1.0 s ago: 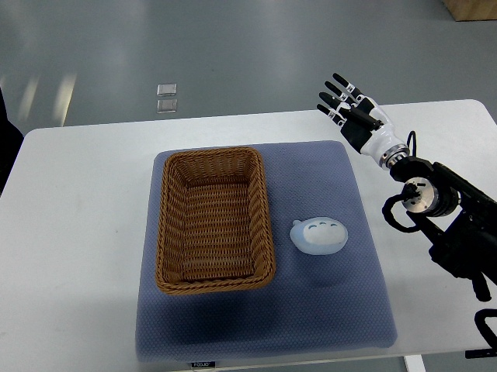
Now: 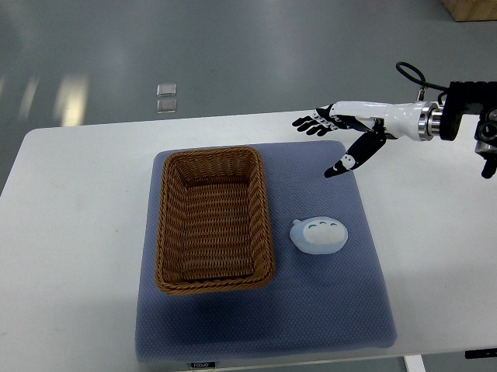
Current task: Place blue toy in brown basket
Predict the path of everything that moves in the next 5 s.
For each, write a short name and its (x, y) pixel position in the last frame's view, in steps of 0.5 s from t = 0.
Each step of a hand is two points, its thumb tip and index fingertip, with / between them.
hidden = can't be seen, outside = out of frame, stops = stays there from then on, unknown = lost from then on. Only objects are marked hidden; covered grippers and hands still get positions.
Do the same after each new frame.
light blue plush toy: (319, 236) (319, 236) (319, 236) (322, 233) (325, 205) (284, 167) (219, 178) (203, 210) (207, 210) stops
five-fingered robot hand: (326, 175)/(294, 124) (339, 226)/(293, 183) (335, 252)/(293, 208) (329, 251)/(302, 211) (327, 214)/(316, 179) (287, 176)/(273, 141) (222, 187)/(205, 154) (204, 219)/(189, 189) (203, 215)/(165, 170) (206, 85)/(197, 25) (332, 110)/(296, 52)

